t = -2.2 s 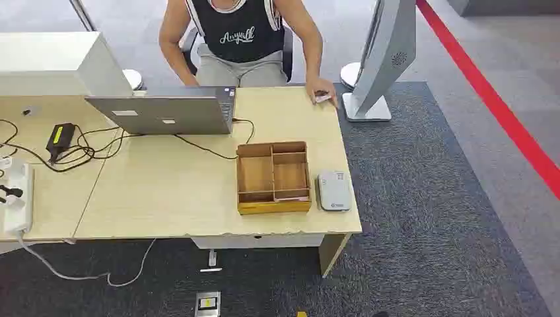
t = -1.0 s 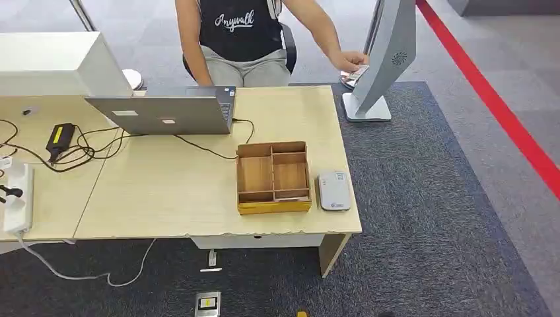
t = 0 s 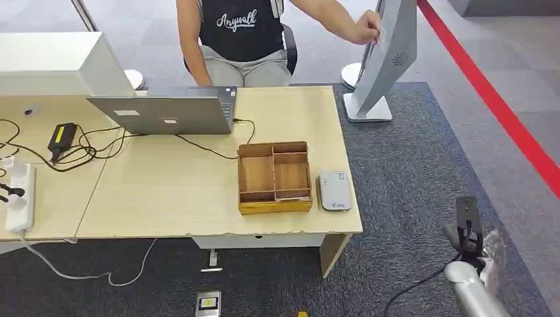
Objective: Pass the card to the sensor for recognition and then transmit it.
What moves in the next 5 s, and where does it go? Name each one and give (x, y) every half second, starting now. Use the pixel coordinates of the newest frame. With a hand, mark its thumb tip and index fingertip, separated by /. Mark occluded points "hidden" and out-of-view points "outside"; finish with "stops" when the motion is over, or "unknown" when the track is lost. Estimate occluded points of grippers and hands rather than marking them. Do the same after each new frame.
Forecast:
white ID card: (379, 37) (370, 46) (365, 66) (363, 78) (345, 82) (325, 84) (312, 92) (310, 102) hidden hidden hidden
five-fingered robot hand: (444, 227)/(493, 231) (443, 192)/(500, 176) (432, 168)/(488, 140) (397, 145)/(443, 95) (358, 135)/(381, 81) (327, 125)/(332, 69) (317, 117)/(314, 59) (313, 109)/(308, 60) (308, 101)/(305, 77) (310, 101)/(309, 87) (315, 105)/(314, 91)
human hand: (374, 36)/(381, 31) (365, 43)/(375, 41) (356, 63)/(365, 54) (350, 74)/(359, 64) (334, 73)/(343, 69) (318, 72)/(326, 72) (305, 81)/(313, 81) (301, 93)/(309, 95) (300, 94)/(308, 96) (303, 96)/(314, 97) (309, 99)/(323, 99)

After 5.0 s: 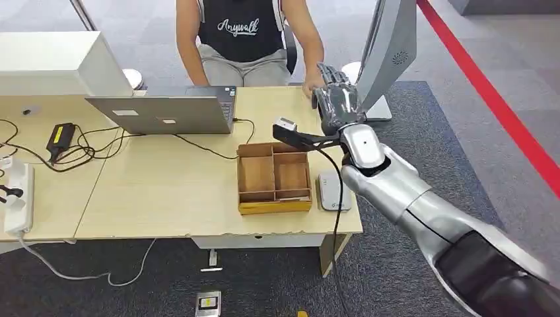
white ID card: hidden hidden hidden hidden hidden (336, 181) (334, 182) (333, 183) (335, 184) (339, 185) (342, 170)
five-fingered robot hand: (315, 105)/(314, 91) (342, 124)/(341, 111) (360, 148)/(358, 134) (355, 164)/(354, 150) (348, 172)/(347, 158) (343, 178)/(341, 164) (340, 182)/(338, 171) (342, 185)/(339, 176) (346, 187)/(344, 177) (351, 187)/(348, 177) (352, 171)/(349, 161)
human hand: (309, 99)/(323, 99) (313, 103)/(332, 106) (313, 104)/(334, 108) (313, 104)/(334, 108) (313, 104)/(334, 108) (313, 104)/(334, 108) (313, 104)/(334, 108) (313, 105)/(334, 108) (313, 105)/(334, 109) (314, 105)/(334, 109) (312, 96)/(330, 102)

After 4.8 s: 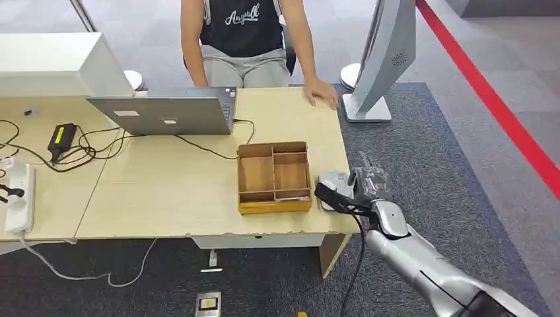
white ID card: (341, 186) (344, 146) (347, 107) hidden hidden hidden hidden hidden hidden hidden (318, 105)
five-fingered robot hand: (353, 187)/(350, 177) (351, 148)/(348, 136) (349, 110)/(346, 95) (314, 105)/(310, 92) (277, 95)/(274, 82) (279, 90)/(276, 77) (287, 94)/(286, 74) (285, 97)/(283, 60) (282, 120)/(283, 73) (277, 157)/(286, 104) (276, 189)/(288, 131)
human hand: (314, 105)/(334, 109) (309, 81)/(324, 91) (304, 58)/(313, 74) (292, 69)/(300, 83) (275, 88)/(277, 102) (270, 88)/(280, 97) (280, 90)/(291, 96) (293, 85)/(304, 91) (301, 88)/(314, 94) (307, 99)/(322, 101) (311, 107)/(328, 107)

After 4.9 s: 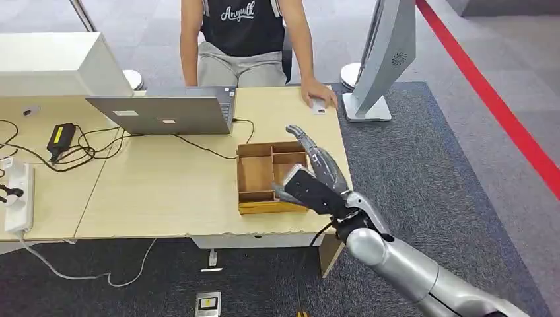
five-fingered robot hand: (274, 187)/(288, 129) (286, 197)/(289, 141) (297, 208)/(291, 152) (296, 210)/(292, 158) (295, 211)/(292, 163) (293, 210)/(289, 165) (291, 209)/(286, 166) stops

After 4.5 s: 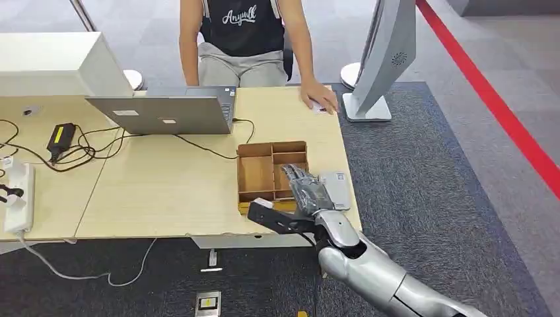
pinkish white key card: (291, 199) (291, 199) (291, 199) (291, 199) (291, 199) (290, 196) (289, 193) (287, 185) (288, 165) (291, 146) (291, 123)
five-fingered robot hand: (288, 208)/(283, 167) (287, 207)/(283, 168) (287, 207)/(282, 169) (287, 206)/(282, 170) (291, 205)/(286, 168) (291, 201)/(288, 177) (290, 197)/(287, 188) (288, 189)/(286, 179) (290, 167)/(287, 155) (294, 147)/(290, 137) (291, 124)/(285, 114)
human hand: (312, 108)/(332, 113) (312, 108)/(332, 113) (312, 108)/(332, 113) (312, 109)/(332, 113) (312, 109)/(332, 113) (312, 109)/(332, 113) (312, 109)/(332, 113) (311, 109)/(331, 113) (309, 85)/(330, 91) (294, 47)/(311, 56) (275, 70)/(280, 82)

